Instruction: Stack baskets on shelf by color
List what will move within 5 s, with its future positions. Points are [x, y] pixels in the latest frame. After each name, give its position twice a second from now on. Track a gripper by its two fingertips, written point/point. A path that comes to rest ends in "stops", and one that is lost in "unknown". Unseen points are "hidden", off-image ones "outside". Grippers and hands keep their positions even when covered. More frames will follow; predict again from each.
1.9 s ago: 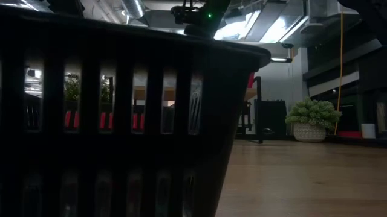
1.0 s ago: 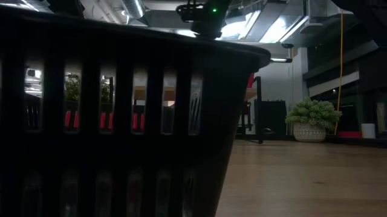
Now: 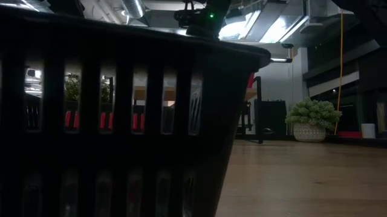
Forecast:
black slotted basket: [115, 127] [115, 127] [115, 127] [115, 127] [115, 127] [115, 127] [115, 127] [117, 126] [129, 123] stops
black slotted basket: [106, 133] [106, 133] [106, 133] [106, 133] [106, 133] [106, 133] [106, 133] [115, 133] [163, 133] [177, 133] [178, 133]
red slotted basket: [109, 131] [109, 131] [109, 131] [109, 131] [109, 131] [109, 131] [109, 131] [116, 131] [152, 131] [174, 131] [178, 131]
left gripper: [82, 51]/[88, 50] [82, 51]/[88, 50] [82, 51]/[88, 50] [79, 50]/[88, 49] [76, 48]/[88, 47] [53, 63]/[80, 63] outside outside [67, 127]/[79, 127] [67, 124]/[79, 124] [47, 80]/[57, 79]
right gripper: [190, 68]/[203, 69] [210, 55]/[222, 56] [222, 31]/[230, 33] [260, 22]/[267, 23] [317, 22]/[324, 23] [331, 61]/[342, 59] [334, 69]/[346, 66] [332, 69]/[343, 66] [325, 70]/[337, 65] [324, 70]/[336, 65] [275, 67]/[290, 66]

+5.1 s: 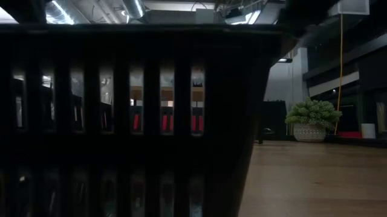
black slotted basket: [178, 133] [178, 133] [182, 133] [187, 133] [243, 134] [257, 134] [259, 134] [261, 134] hidden hidden hidden
red slotted basket: [178, 131] [178, 131] [181, 131] [184, 131] [199, 131] [203, 131] stops
left gripper: [42, 69]/[51, 68] [55, 62]/[60, 60] [59, 60]/[64, 58] stops
right gripper: [263, 66]/[278, 66] [190, 84]/[208, 85] [177, 99]/[193, 101] [178, 115]/[193, 116] [241, 118]/[252, 119] [273, 111]/[288, 111] [278, 129]/[292, 128] [270, 118]/[278, 118] [233, 72]/[240, 74] [203, 49]/[208, 50] [204, 57]/[209, 58]

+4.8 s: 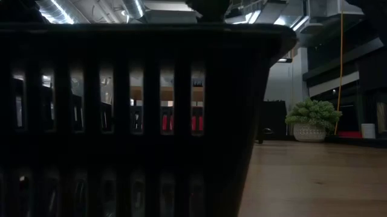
right gripper: [204, 53]/[209, 54] [204, 62]/[209, 63] [205, 65]/[210, 66] [206, 66]/[210, 67] [206, 68]/[210, 69] [205, 60]/[212, 61] [203, 55]/[212, 56] [200, 55]/[209, 57] [200, 57]/[208, 58] [200, 61]/[208, 62] [199, 62]/[207, 63]

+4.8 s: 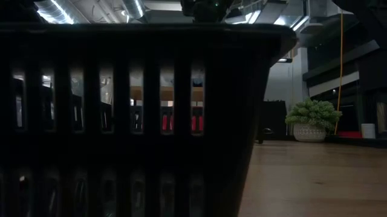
right gripper: [200, 61]/[208, 63] [197, 63]/[205, 64] [195, 64]/[204, 66] [197, 66]/[205, 68] [196, 65]/[204, 66] [195, 64]/[203, 66] [192, 69]/[201, 70] [190, 74]/[198, 75] [194, 63]/[203, 64] [197, 65]/[205, 66] [195, 71]/[203, 72]

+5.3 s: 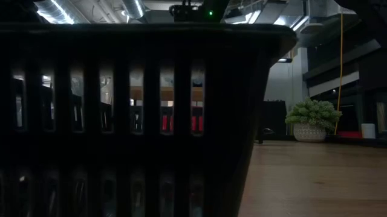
right gripper: [193, 69]/[202, 70] [195, 75]/[203, 77] [196, 79]/[204, 80] [195, 76]/[203, 77] [196, 54]/[205, 55] [190, 66]/[199, 68] [188, 69]/[196, 70] [192, 68]/[201, 69] [207, 62]/[216, 63] [248, 45]/[260, 46] outside

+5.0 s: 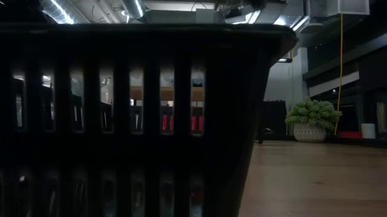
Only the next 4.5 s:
black slotted basket: [132, 122] [132, 122] [132, 122] [148, 126] [142, 57] hidden [215, 16] [197, 38] [198, 56] [197, 63]
right gripper: outside outside [172, 102]/[203, 105] [199, 124]/[218, 128] [233, 75]/[243, 78] outside [227, 20]/[230, 22] [205, 39]/[209, 41] [206, 55]/[210, 56] [205, 61]/[209, 62]

